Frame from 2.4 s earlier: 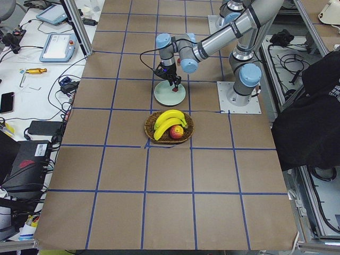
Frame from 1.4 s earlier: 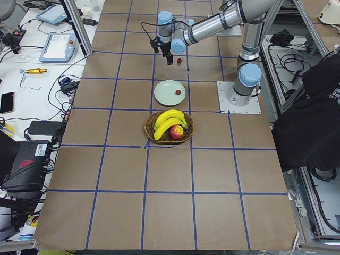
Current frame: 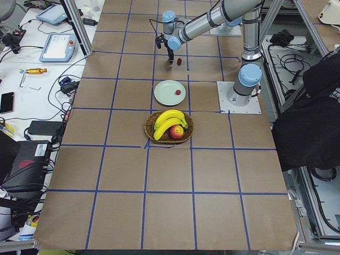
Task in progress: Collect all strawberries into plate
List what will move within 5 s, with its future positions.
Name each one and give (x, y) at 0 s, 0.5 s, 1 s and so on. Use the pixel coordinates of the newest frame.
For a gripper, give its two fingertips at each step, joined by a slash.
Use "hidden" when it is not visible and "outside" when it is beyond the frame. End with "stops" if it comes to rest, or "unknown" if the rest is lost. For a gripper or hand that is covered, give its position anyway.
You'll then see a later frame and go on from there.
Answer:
red strawberry: (171, 62) (170, 61) (170, 62) (172, 68) (174, 79) (174, 87) (169, 87) (164, 86) stops
robot's left gripper: (172, 63)/(170, 57) (171, 63)/(171, 60) (169, 64)/(169, 61) (173, 70)/(173, 68) (177, 85)/(177, 82) (177, 89)/(178, 84) (174, 81)/(175, 73) (172, 63)/(171, 55) (176, 60)/(175, 53) (179, 63)/(178, 56) (180, 64)/(178, 59)

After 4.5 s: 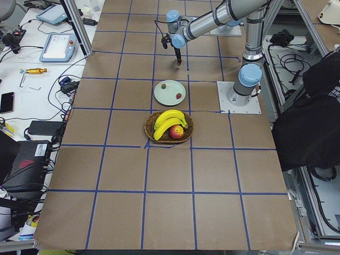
red strawberry: (179, 61) (179, 61) (179, 61) (177, 66) (173, 77) (170, 86) (171, 89) stops
robot's left gripper: (179, 62)/(178, 56) (180, 64)/(178, 59) (179, 64)/(179, 61) (176, 62)/(175, 60) (168, 76)/(168, 73) (170, 89)/(170, 86) (169, 91)/(170, 83) (160, 76)/(160, 66) (155, 47)/(157, 38) (156, 40)/(157, 30) (157, 40)/(156, 30)

